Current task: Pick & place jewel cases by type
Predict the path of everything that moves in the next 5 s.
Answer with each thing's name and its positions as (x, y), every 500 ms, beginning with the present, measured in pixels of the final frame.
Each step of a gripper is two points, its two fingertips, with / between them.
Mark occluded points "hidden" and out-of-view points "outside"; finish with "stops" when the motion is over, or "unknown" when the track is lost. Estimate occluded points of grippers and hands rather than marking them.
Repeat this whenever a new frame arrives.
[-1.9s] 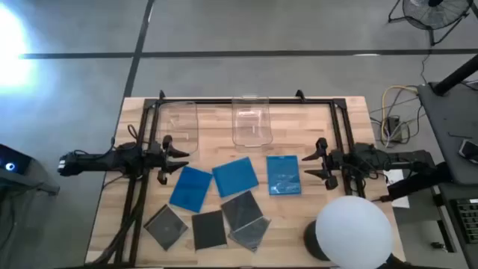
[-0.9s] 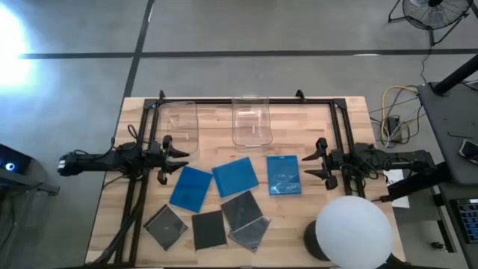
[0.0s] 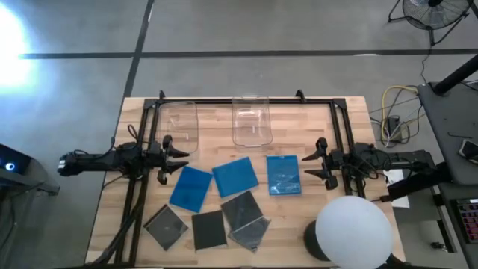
robot's left gripper: (190, 157)/(190, 164) (190, 157)/(190, 164) (188, 153)/(187, 157) (185, 144)/(183, 145) (186, 171)/(187, 173) (195, 186)/(196, 190) (202, 203)/(203, 208) (209, 206)/(209, 210) (217, 208)/(218, 213) (215, 207)/(216, 212) (217, 202)/(218, 206)
robot's right gripper: (303, 171)/(301, 161) (302, 162)/(301, 155) (302, 148)/(300, 150) (281, 160)/(284, 163) (266, 197)/(272, 195) (261, 209)/(266, 206) (251, 211)/(257, 208) (249, 212)/(255, 209) (248, 211)/(254, 208) (235, 208)/(240, 205) (243, 210)/(245, 209)

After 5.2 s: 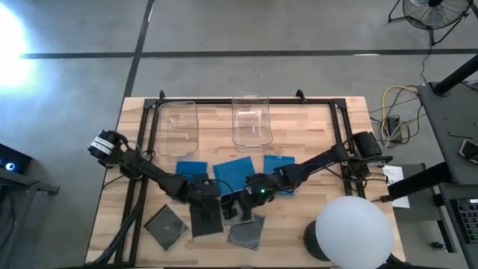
dark CD jewel case: (237, 208) (226, 196) (203, 165) (177, 129) (179, 134) (181, 140) stops
robot's left gripper: (215, 196)/(216, 200) (205, 205)/(206, 209) (183, 159)/(182, 162) (160, 133)/(158, 137) (153, 127)/(151, 132) (155, 128)/(153, 133) (161, 134)/(160, 139) (170, 143)/(169, 147) (181, 176)/(182, 179) (184, 199)/(185, 202) (191, 207)/(192, 211)
robot's right gripper: (242, 209)/(243, 209) (234, 202)/(235, 202) (209, 148)/(209, 148) (183, 130)/(183, 131) (187, 134)/(188, 134) (189, 139)/(195, 141) (188, 136)/(194, 136) (220, 159)/(225, 153) (245, 195)/(247, 187) (261, 218)/(264, 210) (269, 234)/(272, 225)

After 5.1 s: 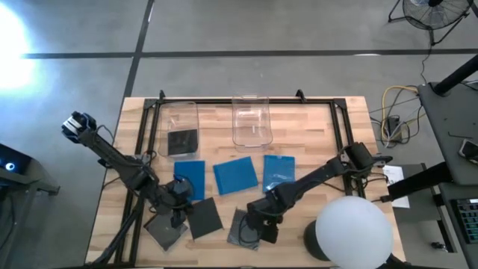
robot's left gripper: (193, 209)/(193, 213) (191, 206)/(192, 211) (183, 196)/(183, 201) (193, 206)/(193, 211) (200, 214)/(201, 219) (207, 212)/(207, 217) (220, 237)/(221, 241) (230, 257)/(231, 261) (230, 247)/(231, 251) (223, 231)/(225, 236) (219, 226)/(220, 231)
robot's right gripper: (268, 235)/(270, 227) (266, 236)/(269, 229) (269, 246)/(274, 239) (265, 242)/(270, 235) (261, 238)/(267, 232) (259, 235)/(265, 230) (258, 224)/(264, 218) (256, 217)/(260, 209) (255, 226)/(258, 218) (263, 237)/(265, 229) (253, 227)/(260, 222)

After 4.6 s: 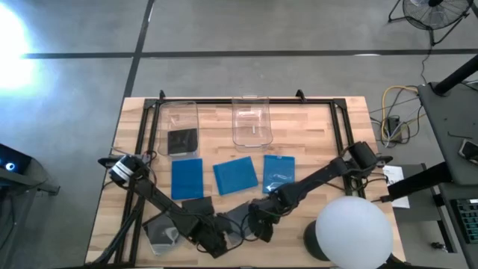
gray CD jewel case: (240, 223) (241, 223) (241, 223) (239, 223) (237, 223) (235, 223) (217, 192) (194, 148) (183, 132) (182, 136) (182, 138)
robot's left gripper: (221, 228)/(223, 232) (219, 226)/(220, 231) (219, 227)/(220, 231) (220, 227)/(222, 232) (223, 223)/(225, 228) (220, 217)/(222, 222) (192, 186)/(194, 190) (176, 159)/(178, 164) (170, 149)/(172, 154) stops
robot's right gripper: (261, 233)/(265, 225) (252, 228)/(259, 223) (250, 228)/(255, 222) (241, 226)/(246, 219) (243, 229)/(247, 226) (242, 223)/(243, 223) (225, 196)/(225, 196) (207, 130)/(207, 130) (183, 120)/(184, 120) (186, 127)/(188, 127) (184, 122)/(190, 119)

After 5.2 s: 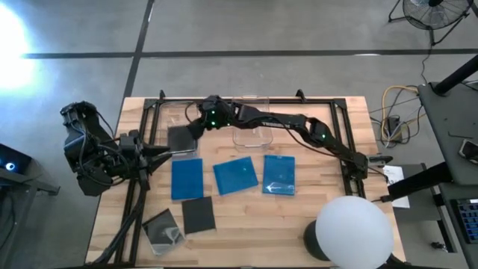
matte black CD case: (199, 215) (199, 215) (199, 215) (198, 216) (192, 219) (188, 222) (191, 224) (192, 223) (196, 215) (184, 169) (179, 130)
robot's left gripper: (170, 149)/(172, 154) (174, 163)/(175, 167) (173, 212)/(174, 215) (176, 213)/(178, 216) (177, 213)/(179, 216) (177, 213)/(179, 216) (178, 213)/(179, 216) (178, 212)/(180, 216) (176, 212)/(177, 216) (178, 188)/(179, 192) (174, 163)/(174, 168)
robot's right gripper: (188, 126)/(193, 122) (218, 164)/(223, 157) (212, 201)/(218, 195) (210, 212)/(217, 207) (202, 219)/(209, 215) (188, 215)/(193, 210) (189, 213)/(195, 209) (192, 212)/(194, 211) (197, 205)/(197, 205) (191, 162)/(191, 162) (189, 116)/(189, 116)

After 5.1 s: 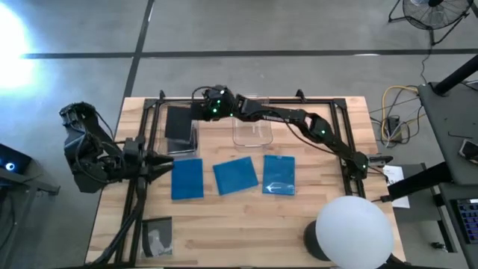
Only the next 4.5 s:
matte black CD case: (178, 123) (181, 129) (182, 133) stops
glossy dark CD jewel case: (157, 237) (157, 237) (157, 237) (157, 237) (157, 237) (157, 237) (157, 237) (159, 235) (167, 228) (174, 222)
robot's left gripper: (174, 160)/(174, 165) (174, 158)/(175, 163) (174, 158)/(175, 163) (174, 158)/(175, 163) (165, 192)/(166, 196) (163, 235)/(163, 240) (164, 214)/(165, 219) (163, 215)/(163, 219) (173, 207)/(173, 211) (179, 207)/(180, 212)
robot's right gripper: (187, 116)/(187, 116) (187, 122)/(188, 122) (183, 124)/(189, 122) (192, 122)/(199, 117) (216, 160)/(221, 150) (225, 188)/(227, 177) (235, 201)/(237, 190) (238, 199)/(241, 188) (236, 193)/(241, 184) (219, 201)/(226, 193)

